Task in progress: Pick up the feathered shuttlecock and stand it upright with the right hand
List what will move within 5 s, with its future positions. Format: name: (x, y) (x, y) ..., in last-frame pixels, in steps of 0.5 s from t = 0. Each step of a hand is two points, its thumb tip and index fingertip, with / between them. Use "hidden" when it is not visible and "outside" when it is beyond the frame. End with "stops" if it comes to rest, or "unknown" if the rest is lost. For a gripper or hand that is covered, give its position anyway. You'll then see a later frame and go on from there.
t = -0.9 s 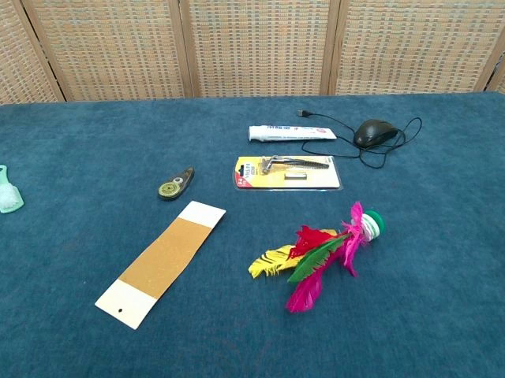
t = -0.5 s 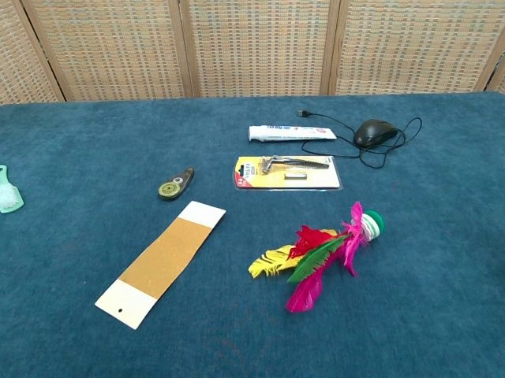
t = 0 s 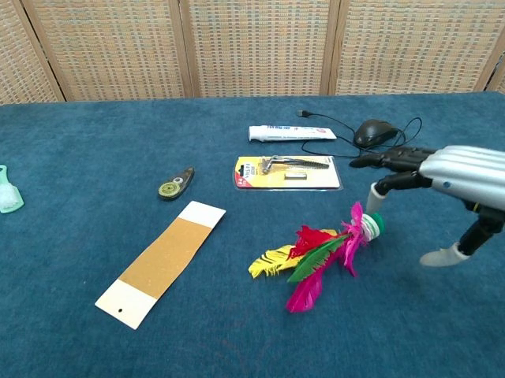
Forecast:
feathered shuttlecock: (322, 254) (322, 254) (322, 254) (322, 254) (322, 254) (322, 254) (324, 248) (327, 241) (328, 209) (360, 162) (391, 155)
right robot hand: (422, 261)/(371, 211) (360, 286)/(320, 250) (330, 258)/(302, 241) (318, 258)/(294, 244) (340, 270)/(314, 257) (332, 269)/(309, 258) (330, 258)/(311, 246) (329, 247)/(322, 240) (328, 209)/(323, 201) (363, 159)/(362, 151) (398, 154)/(397, 146)

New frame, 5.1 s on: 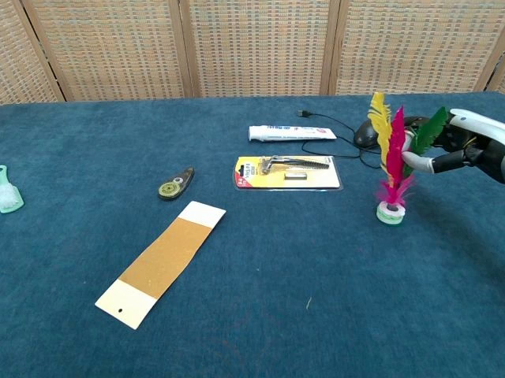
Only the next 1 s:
feathered shuttlecock: (397, 156) (390, 135) (387, 126)
right robot hand: (404, 156)/(403, 148) (424, 164)/(413, 113) (454, 165)/(438, 82)

